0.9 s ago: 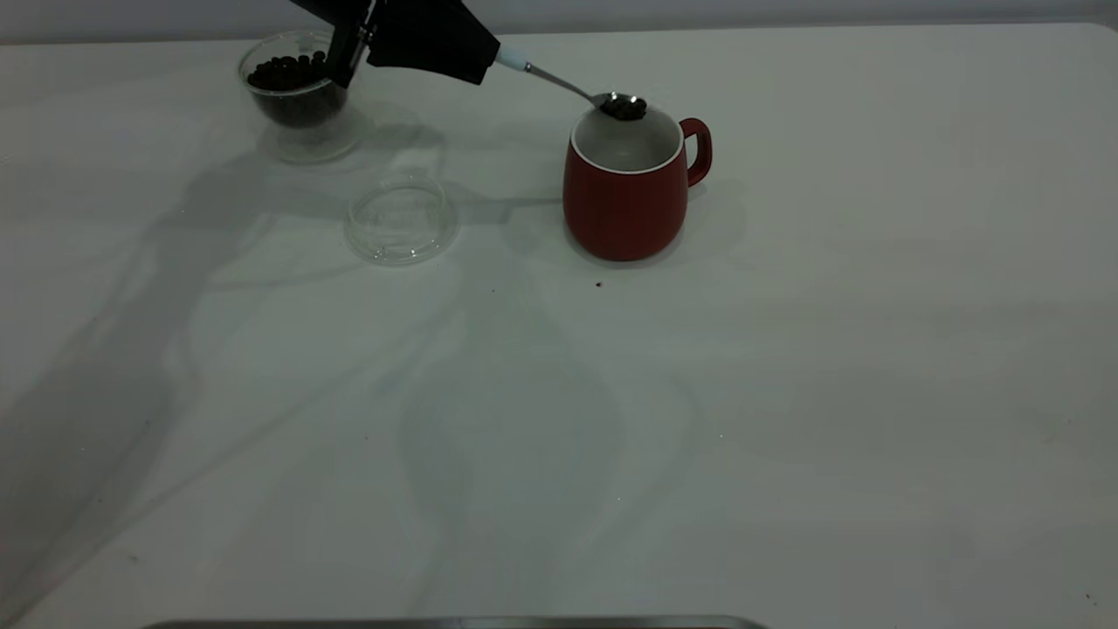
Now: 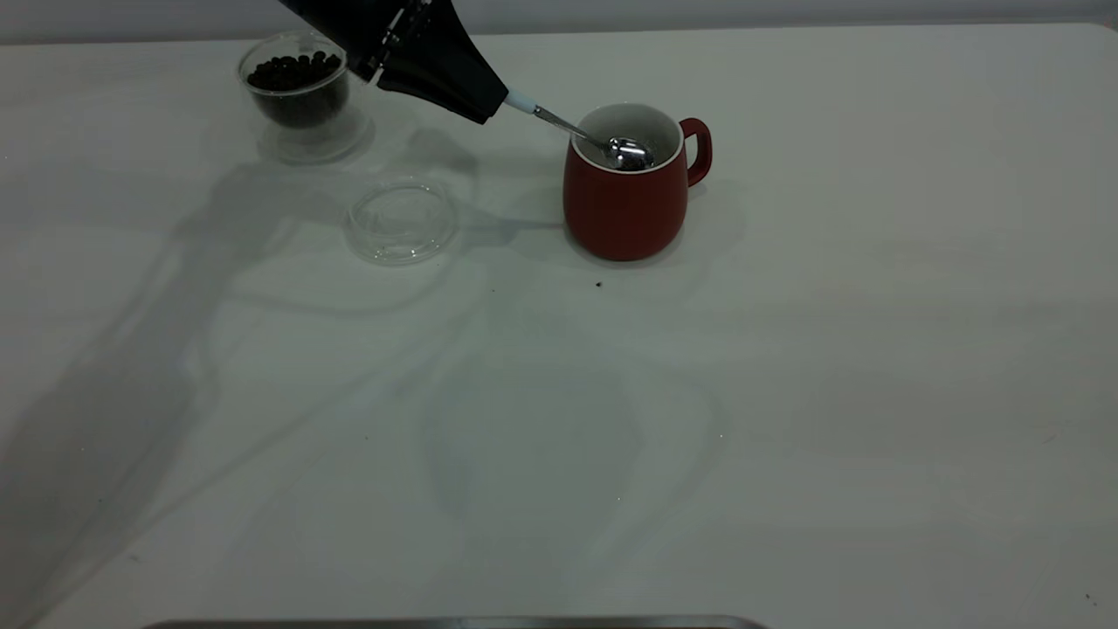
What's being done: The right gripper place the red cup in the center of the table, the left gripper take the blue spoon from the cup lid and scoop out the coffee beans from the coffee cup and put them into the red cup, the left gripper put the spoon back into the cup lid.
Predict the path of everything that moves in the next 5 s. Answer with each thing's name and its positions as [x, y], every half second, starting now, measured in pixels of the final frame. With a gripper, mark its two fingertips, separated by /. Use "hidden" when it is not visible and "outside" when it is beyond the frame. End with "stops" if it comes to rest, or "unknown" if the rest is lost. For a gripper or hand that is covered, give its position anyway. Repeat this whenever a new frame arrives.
spoon with light blue handle: [548, 115] [533, 60] [494, 7] [316, 21] [282, 117] [306, 163] [322, 183] [336, 191] [348, 198] [371, 216] [374, 214]
robot's left gripper: [494, 107]/[500, 102] [504, 81]/[507, 80] outside [275, 9]/outside [199, 123]/[200, 112] [243, 201]/[244, 191] [269, 198]/[272, 188] [272, 203]/[275, 194] [289, 209]/[293, 200] [300, 219]/[310, 198] [266, 220]/[291, 196]

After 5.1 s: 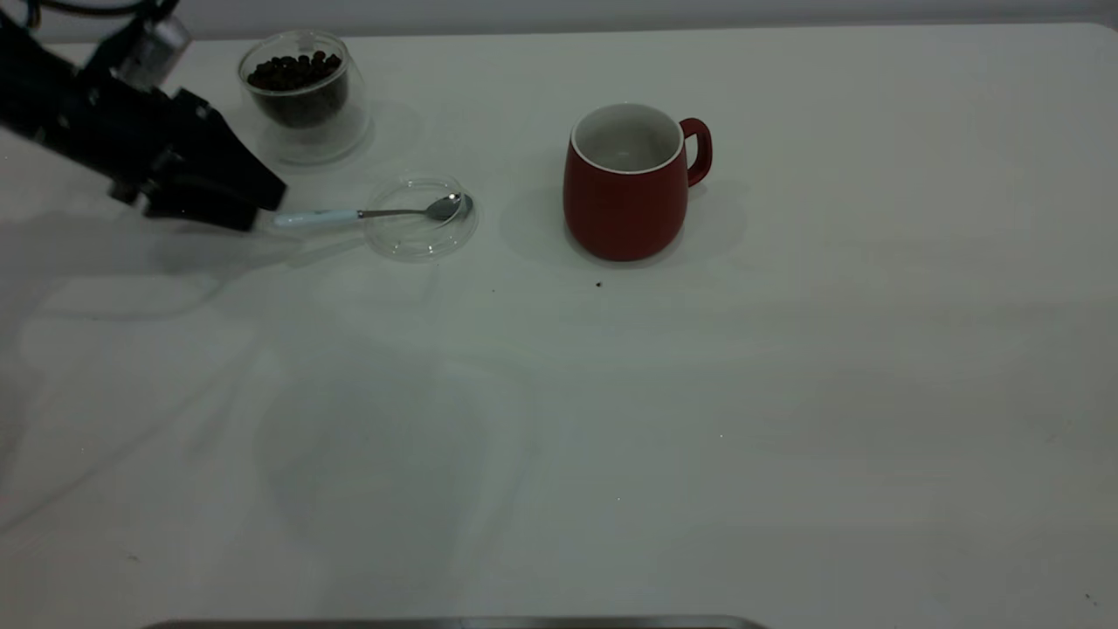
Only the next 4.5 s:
robot's left gripper: [248, 213]/[275, 191] outside outside outside outside outside outside outside outside outside

